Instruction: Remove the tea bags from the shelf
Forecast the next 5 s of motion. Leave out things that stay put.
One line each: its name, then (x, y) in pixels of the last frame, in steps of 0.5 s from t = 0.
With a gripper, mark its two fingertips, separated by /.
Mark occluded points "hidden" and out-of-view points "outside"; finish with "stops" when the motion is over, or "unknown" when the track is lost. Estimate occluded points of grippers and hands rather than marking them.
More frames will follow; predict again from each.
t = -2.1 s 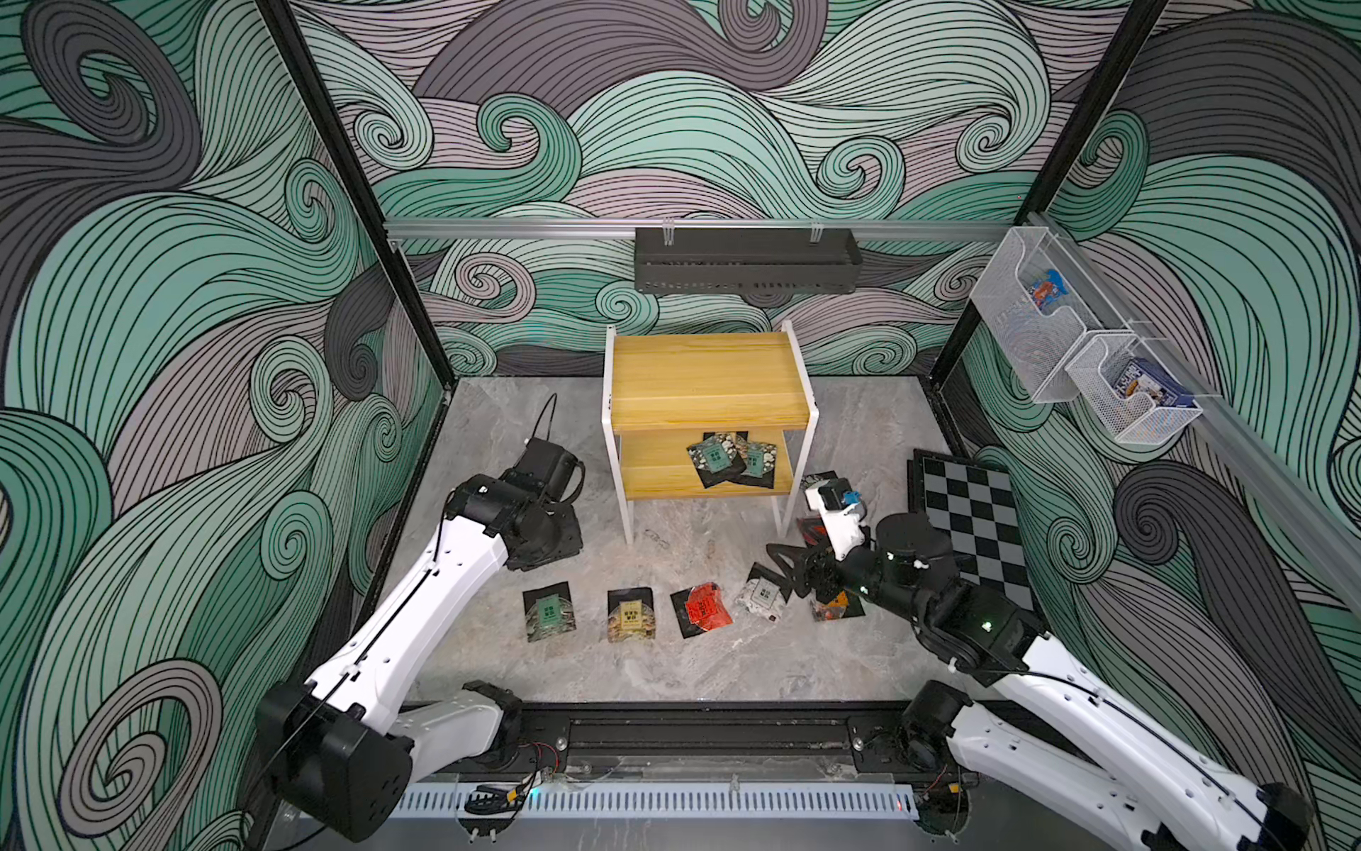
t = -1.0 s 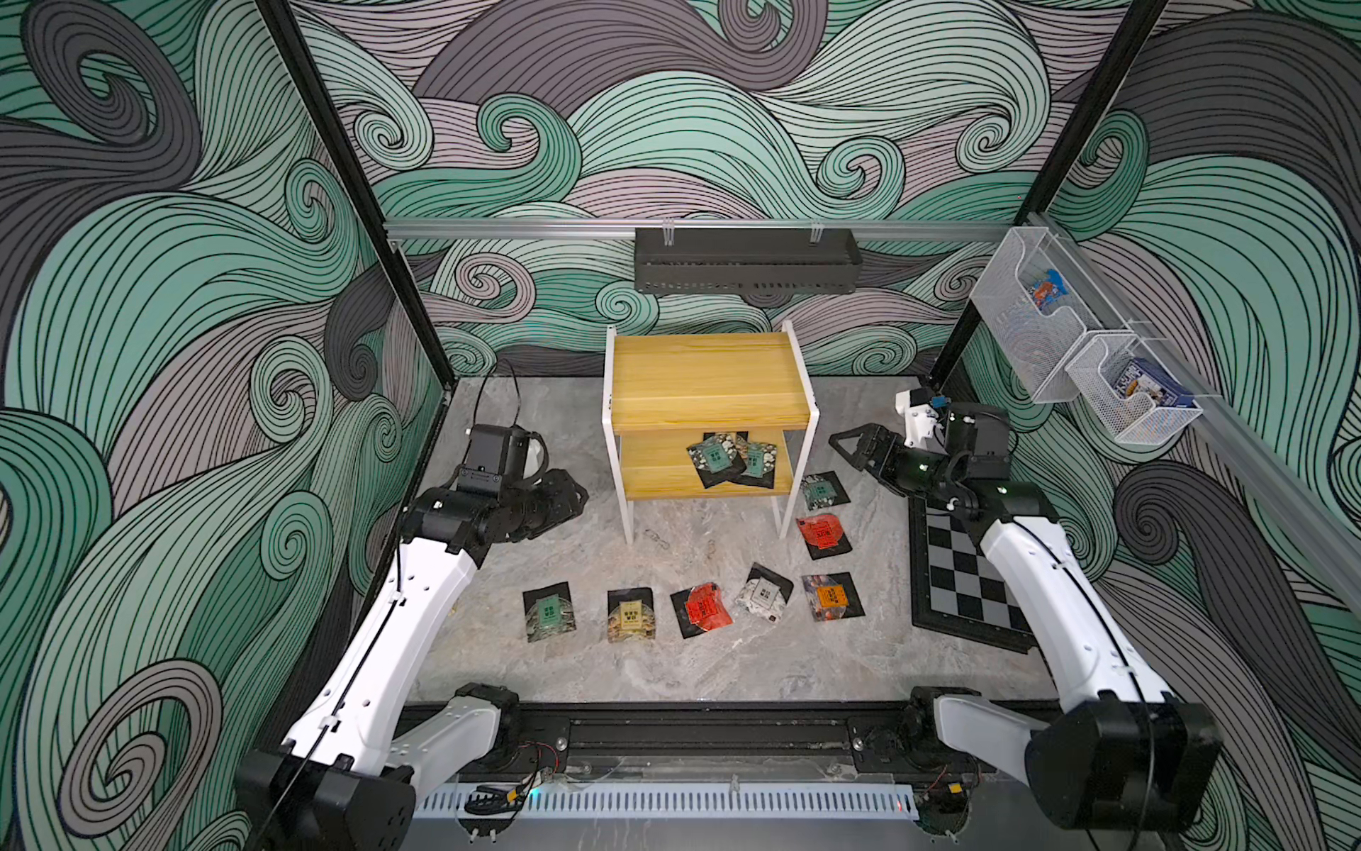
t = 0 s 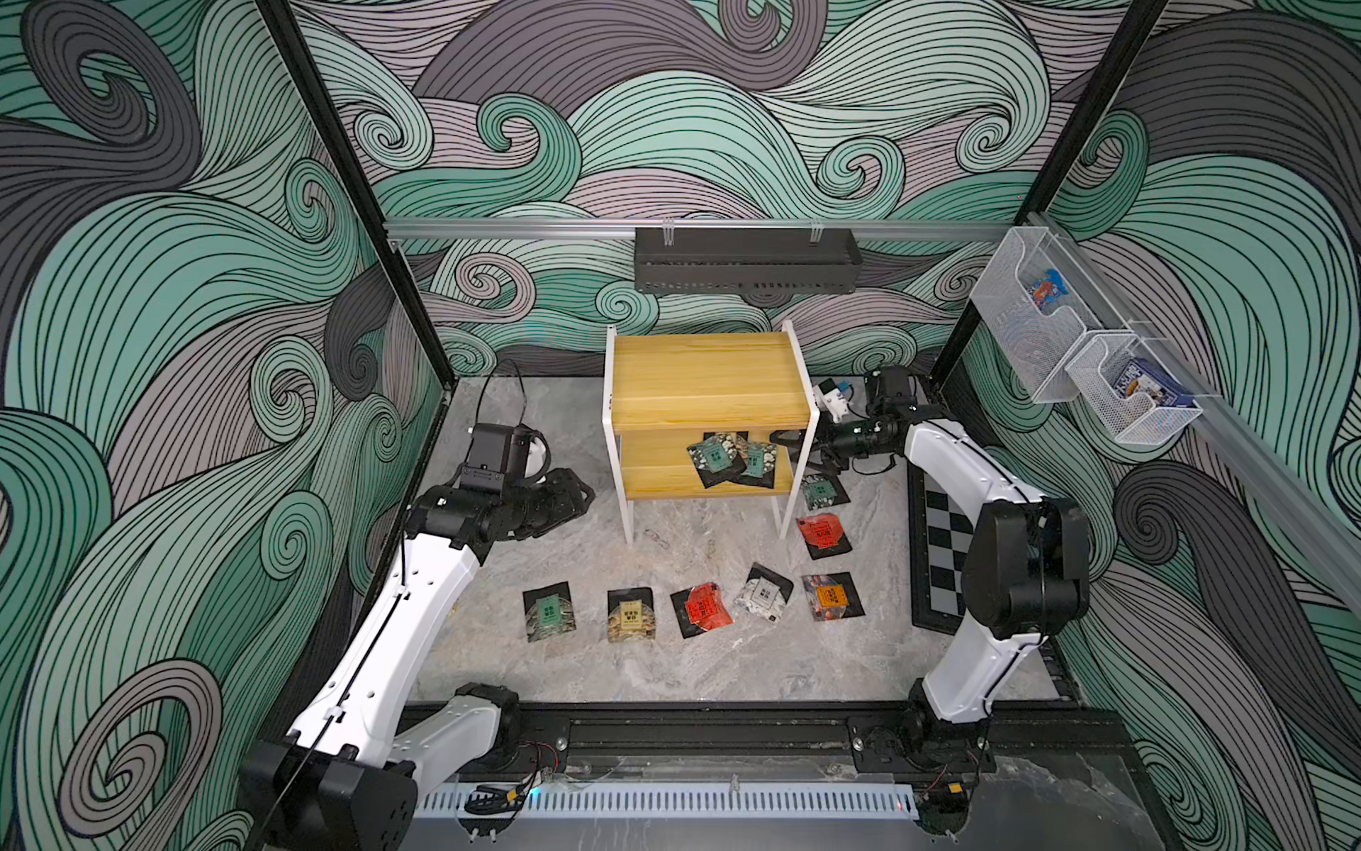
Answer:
green tea bag: (753, 462) (753, 462) (761, 460) (775, 454) (783, 451) (792, 447) (828, 432) (853, 438) (877, 458) stops
right gripper: (772, 436)/(787, 455) (762, 446)/(770, 457) (767, 449)/(771, 455) (784, 444)/(786, 450) (794, 442)/(796, 449) (804, 437)/(806, 444) (838, 418)/(840, 424) (868, 427)/(870, 434) (892, 450)/(894, 456) stops

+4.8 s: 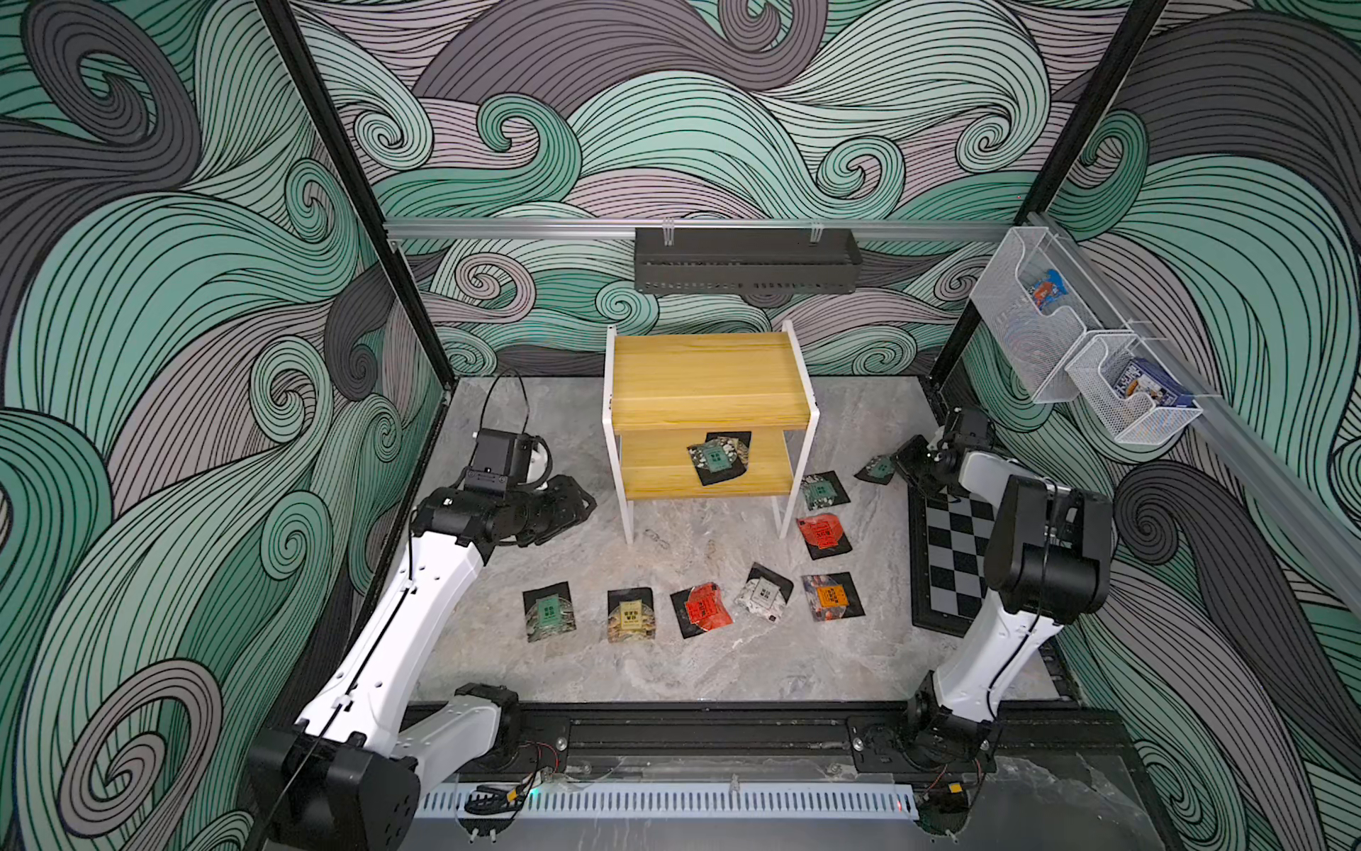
right gripper: (891, 457)/(893, 464) (888, 453)/(894, 466) (887, 451)/(897, 468) (880, 449)/(892, 468) (849, 486)/(862, 519) (793, 545)/(824, 586) (749, 522)/(757, 582) (730, 491)/(721, 550) (723, 476)/(715, 518) (717, 462)/(708, 485) (715, 470)/(710, 481)

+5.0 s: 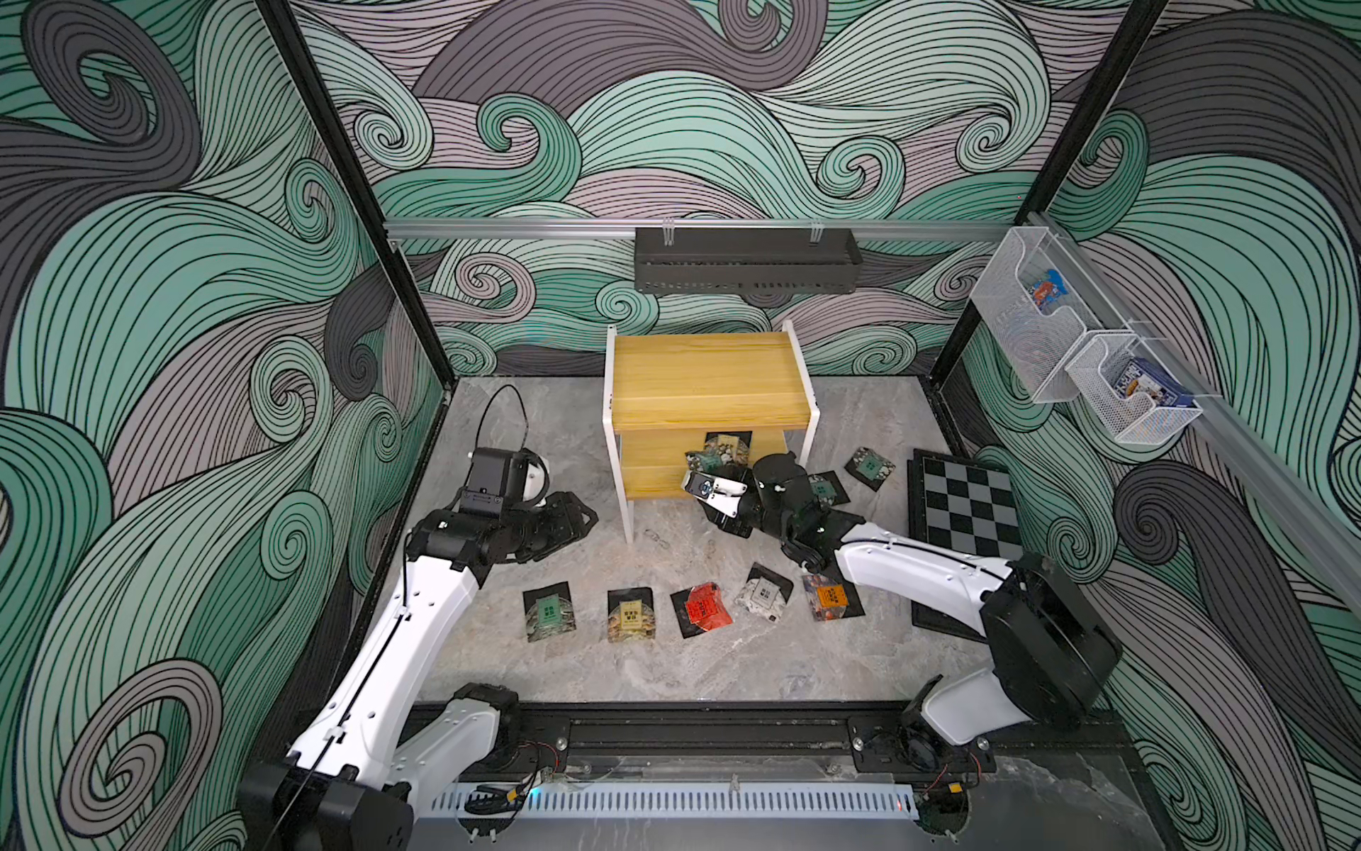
green tea bag: (712, 466) (714, 473) (717, 480) (719, 495) (701, 513) (683, 530) (678, 536) (649, 521) (553, 541) (525, 547) (528, 546)
left gripper: (593, 525)/(593, 511) (593, 525)/(593, 511) (595, 517)/(595, 504) (607, 502)/(607, 491) (635, 503)/(635, 494) (657, 521)/(657, 511) (672, 525)/(670, 517) (636, 521)/(636, 513) (554, 543)/(547, 538) (530, 540)/(521, 538) (534, 534)/(527, 531)
right gripper: (715, 470)/(710, 481) (715, 477)/(712, 486) (719, 483)/(717, 491) (724, 495)/(723, 504) (704, 505)/(704, 513) (687, 515)/(689, 521) (683, 513)/(685, 521) (721, 470)/(717, 494) (747, 472)/(740, 494) (776, 487)/(765, 507) (800, 489)/(786, 511)

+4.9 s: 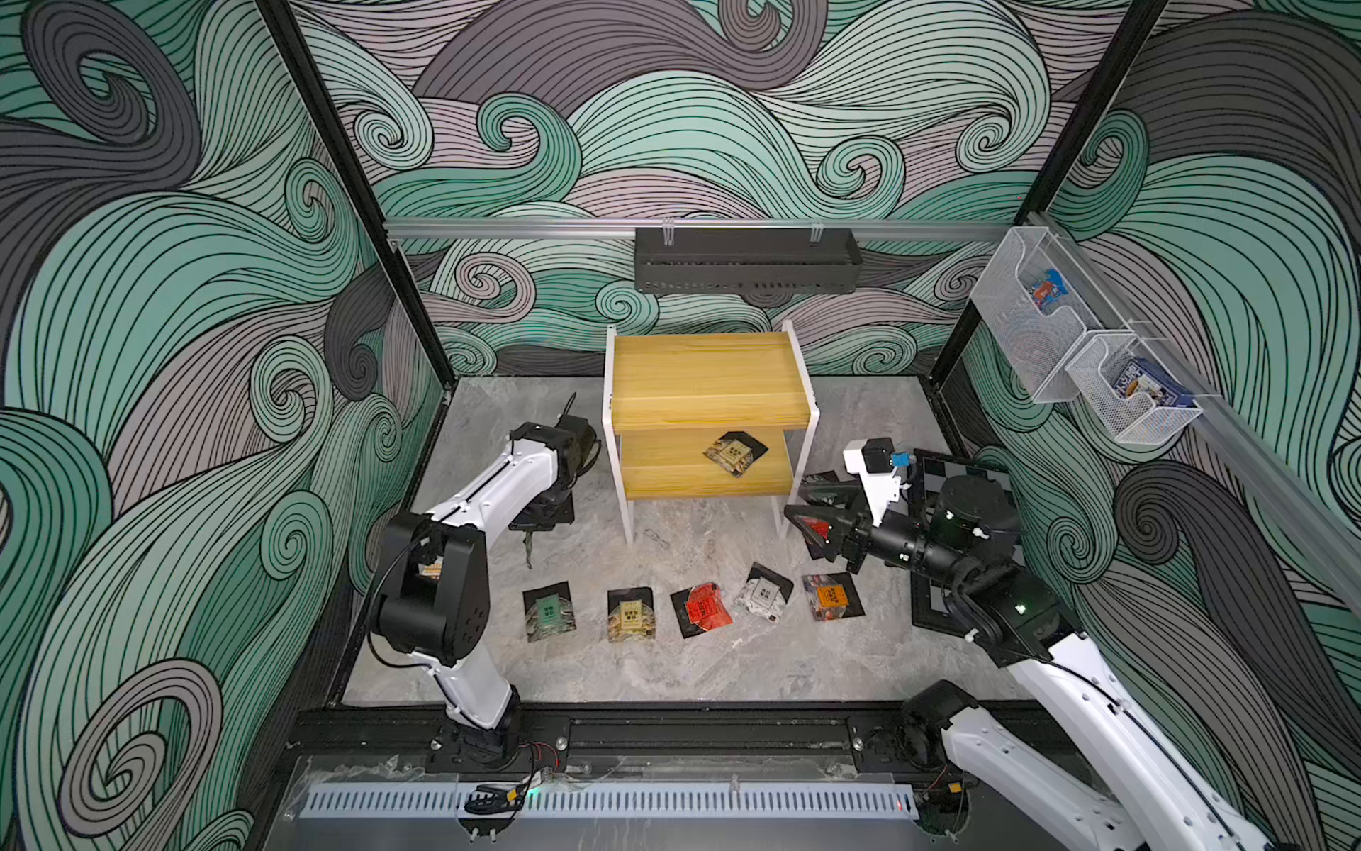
yellow tea bag: (734, 451) (734, 451) (734, 451) (734, 451) (734, 451) (734, 451) (734, 451) (734, 451) (734, 456) (734, 469) (734, 481)
left gripper: (532, 534)/(525, 532) (544, 532)/(534, 528) (558, 515)/(529, 515) (564, 506)/(527, 511) (568, 528)/(566, 498) (598, 523)/(598, 506) stops
right gripper: (800, 489)/(785, 511) (804, 489)/(789, 513) (798, 489)/(781, 513) (793, 491)/(772, 517) (772, 485)/(742, 536) (742, 474)/(727, 525) (735, 463)/(719, 512) (729, 455)/(714, 496) (731, 462)/(723, 477) (735, 474)/(729, 485) (736, 485)/(732, 494)

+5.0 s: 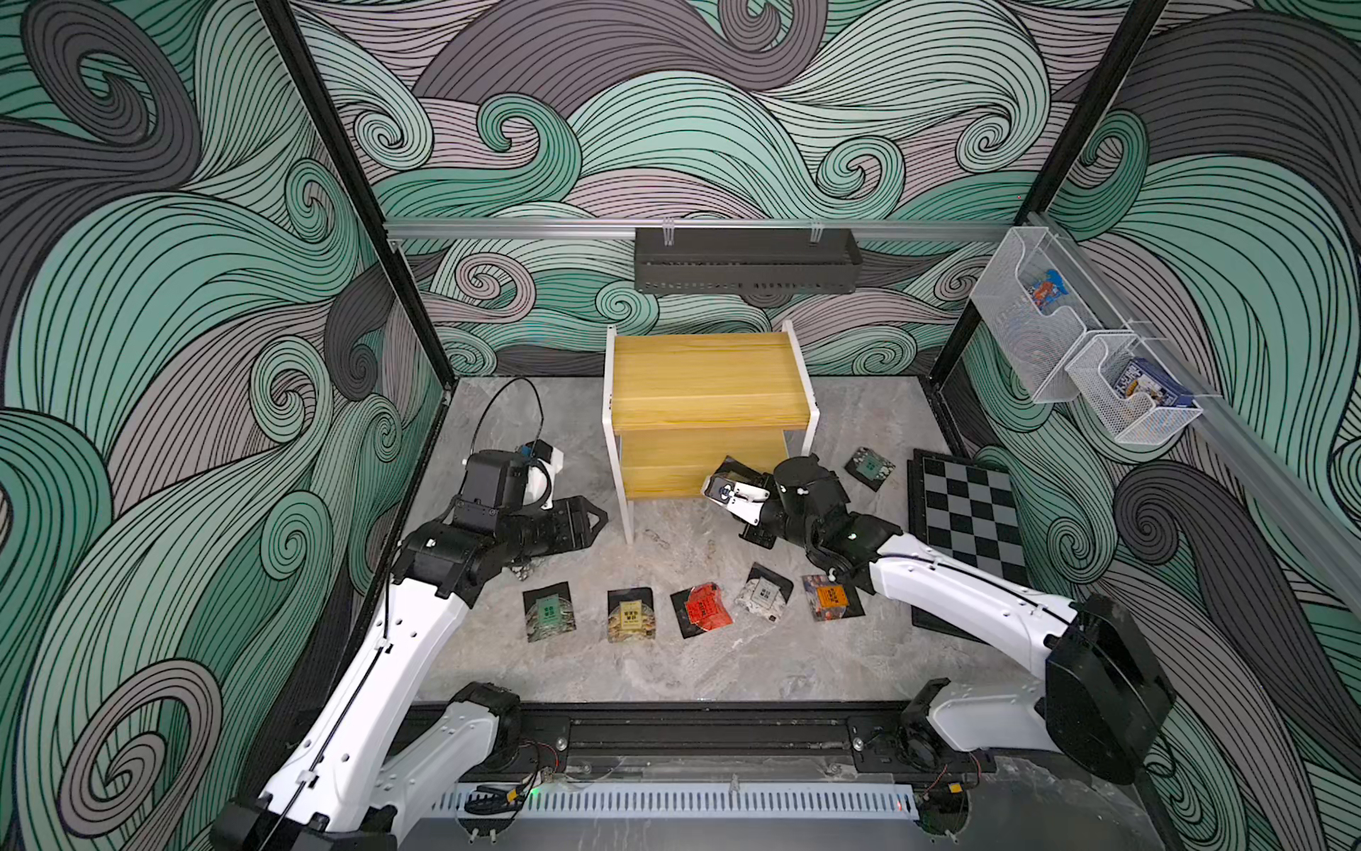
yellow tea bag: (734, 481) (740, 496) (729, 513) (711, 514) (693, 515) (695, 513) (663, 514) (608, 517) (536, 528) (532, 513) (532, 494)
left gripper: (606, 523)/(606, 511) (610, 519)/(610, 506) (634, 506)/(632, 496) (659, 521)/(655, 506) (685, 536)/(678, 517) (678, 528)/(674, 517) (646, 532)/(643, 523) (600, 543)/(595, 534) (540, 536)/(534, 528) (538, 515)/(530, 511) (536, 491)/(527, 489)
right gripper: (736, 485)/(732, 494) (742, 498)/(738, 506) (734, 513)/(734, 519) (721, 506)/(722, 513) (708, 500)/(710, 506) (711, 494)/(712, 504) (728, 478)/(726, 492) (755, 455)/(749, 474) (761, 464)/(753, 483) (778, 494)/(766, 511) (789, 498)/(774, 517)

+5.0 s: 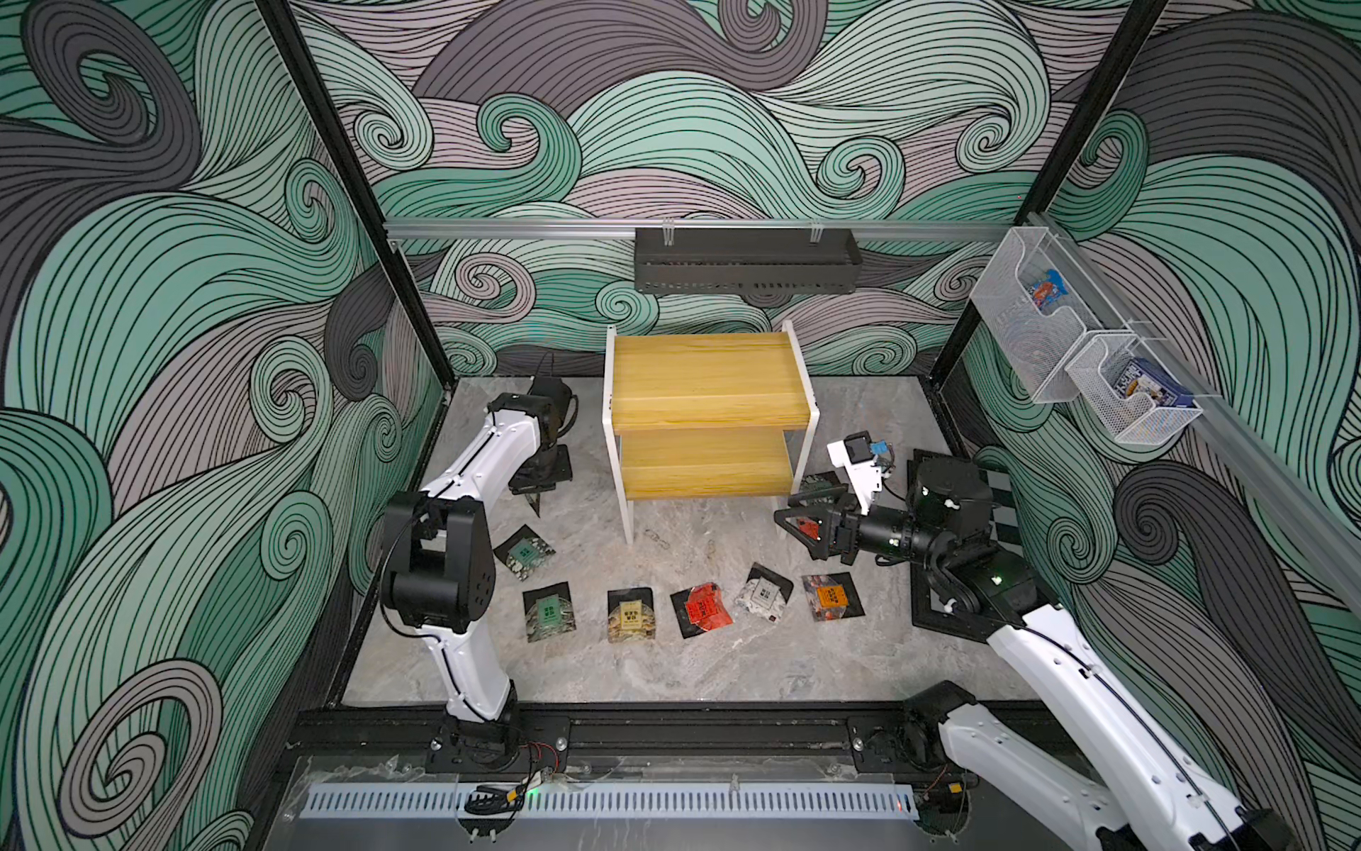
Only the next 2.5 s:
left gripper: (536, 491)/(527, 489) (551, 479)/(531, 480) (566, 467)/(534, 472) (571, 463)/(549, 447) (561, 471)/(550, 432) (547, 483)/(534, 443)
right gripper: (789, 498)/(774, 517) (792, 498)/(777, 517) (796, 498)/(779, 517) (802, 484)/(805, 514) (834, 457)/(846, 498) (876, 436)/(872, 479)

